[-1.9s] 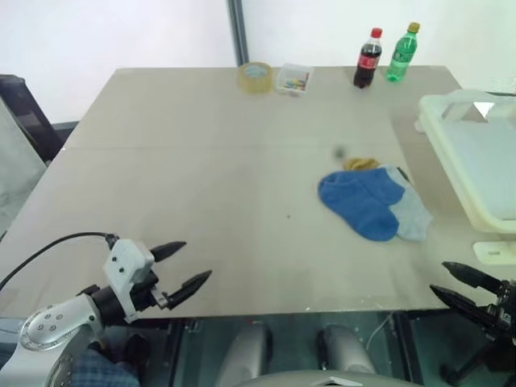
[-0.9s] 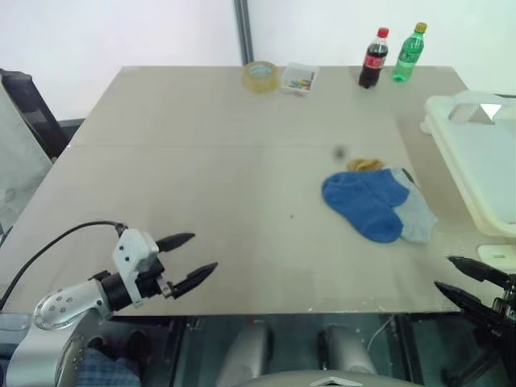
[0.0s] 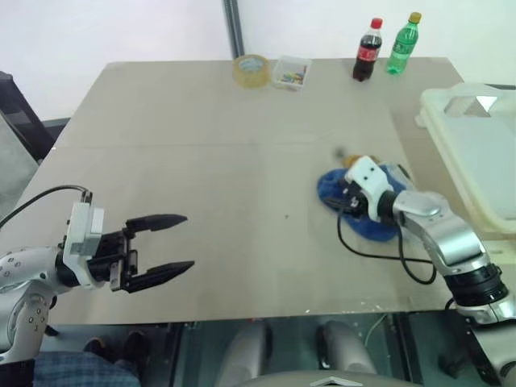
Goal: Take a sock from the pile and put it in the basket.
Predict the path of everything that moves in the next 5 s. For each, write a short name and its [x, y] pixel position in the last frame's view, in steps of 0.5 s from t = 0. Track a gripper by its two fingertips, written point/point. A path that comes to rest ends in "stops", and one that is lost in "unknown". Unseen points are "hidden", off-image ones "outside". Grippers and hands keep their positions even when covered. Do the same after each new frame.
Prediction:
blue sock: [360, 206] [356, 205] [293, 211] [283, 207] [302, 222] [303, 222] [304, 221] [283, 217] [208, 212] [242, 222] [275, 232]
blue sock: [364, 184] [360, 183] [351, 181] stops
left gripper: [188, 219]/[195, 263] [189, 211]/[200, 251] [189, 210]/[202, 249] [187, 212]/[202, 251] [190, 205]/[203, 243] [193, 203]/[205, 239] [195, 210]/[208, 244] [195, 215]/[210, 250] [194, 211]/[210, 245] [194, 208]/[210, 242] [194, 205]/[209, 239]
right gripper: [336, 182]/[323, 201] [331, 186]/[326, 193] [266, 192]/[263, 196] [265, 187]/[262, 192] [311, 191]/[292, 217] [311, 185]/[292, 214] [292, 195]/[282, 218] [267, 199]/[264, 204] [200, 190]/[198, 199] [263, 203]/[262, 230] [325, 217]/[327, 260]

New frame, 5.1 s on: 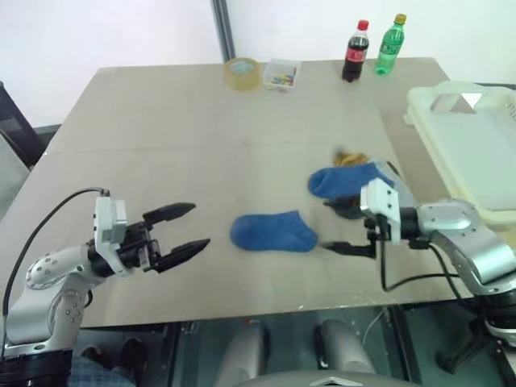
blue sock: [352, 181] [354, 181] [352, 181] [352, 181] [352, 180] [351, 180] [349, 180] [306, 185] [256, 191] [254, 192] [251, 193]
left gripper: [196, 206]/[210, 239] [202, 206]/[215, 240] [201, 207]/[215, 241] [201, 211]/[215, 244] [201, 211]/[215, 245] [200, 213]/[214, 247] [200, 215]/[215, 249] [197, 214]/[213, 248] [193, 213]/[211, 247] [197, 189]/[217, 206] [207, 181]/[228, 192]
right gripper: [323, 203]/[321, 245] [327, 217]/[310, 239] [329, 198]/[316, 213] [325, 187]/[320, 193] [322, 185]/[319, 191] [321, 184]/[318, 193] [320, 185]/[317, 189] [280, 187]/[277, 191] [235, 189]/[231, 193] [279, 198]/[276, 201] [283, 191]/[282, 195]

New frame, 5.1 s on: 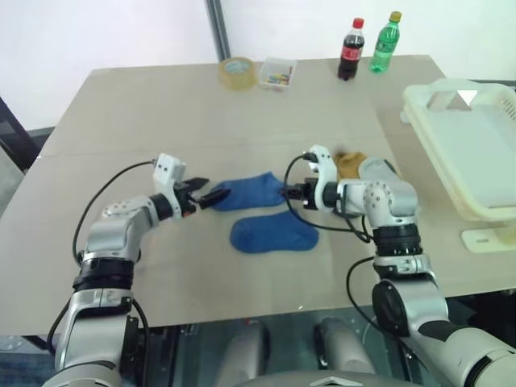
blue sock: [251, 193] [251, 194] [252, 193] [274, 205] [275, 220] [275, 230] [279, 229] [281, 227] stops
left gripper: [209, 180]/[231, 191] [210, 190]/[230, 201] [218, 202]/[220, 204] [227, 216]/[229, 219] [230, 229]/[232, 233] [233, 236]/[234, 240] [242, 229]/[243, 233] [246, 224]/[247, 227] [249, 224]/[251, 227] [248, 221]/[258, 227] [238, 217]/[259, 227]
right gripper: [282, 189]/[281, 193] [284, 189]/[283, 192] [284, 189]/[283, 192] [322, 204]/[321, 207] [319, 222]/[318, 225] [314, 234]/[313, 237] [314, 234]/[313, 238] [312, 234]/[312, 237] [311, 224]/[307, 231] [314, 200]/[300, 219] [303, 211]/[289, 231]

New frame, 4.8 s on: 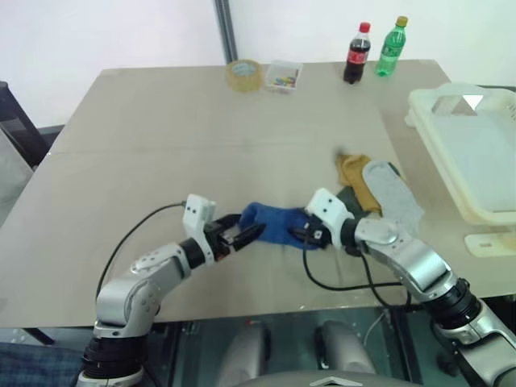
blue sock: [281, 227] [281, 227] [289, 227] [297, 228] [303, 228] [308, 229] [313, 231] [315, 233] [317, 234] [319, 234] [333, 227]
blue sock: [281, 224] [281, 225] [289, 225] [297, 226] [303, 226] [308, 228] [313, 230] [316, 231] [318, 232] [320, 233] [334, 226]
left gripper: [244, 216]/[265, 226] [228, 219]/[248, 228] [248, 212]/[264, 225] [268, 205]/[279, 221] [285, 200]/[291, 218] [296, 202]/[300, 218] [305, 204]/[307, 220] [312, 211]/[314, 223] stops
right gripper: [302, 210]/[288, 231] [304, 213]/[291, 232] [302, 211]/[296, 233] [300, 210]/[301, 235] [303, 210]/[306, 237] [318, 215]/[314, 245] [333, 217]/[319, 246] [336, 215]/[315, 231] [338, 217]/[317, 232] [326, 230]/[316, 238] [330, 231]/[328, 234]

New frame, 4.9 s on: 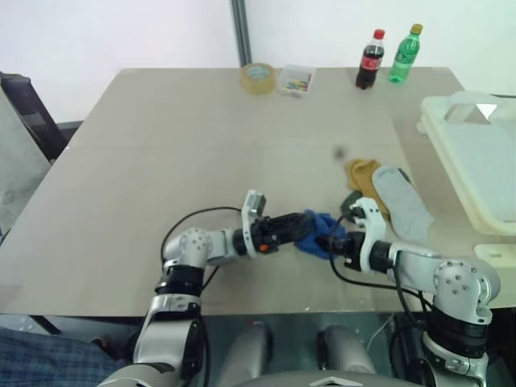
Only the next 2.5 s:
blue sock: [320, 235] [384, 199] [448, 163] [503, 141] [505, 159] [508, 176]
blue sock: [321, 233] [384, 197] [448, 161] [503, 139] [504, 157] [508, 174]
left gripper: [312, 216]/[315, 225] [313, 202]/[323, 220] [314, 188]/[331, 216] [315, 171]/[335, 206] [295, 174]/[316, 204] [265, 186]/[288, 211]
right gripper: [318, 238]/[314, 241] [381, 202]/[380, 206] [445, 167]/[446, 171] [503, 139]/[502, 144] [480, 130]/[463, 143] [400, 174]/[376, 192]

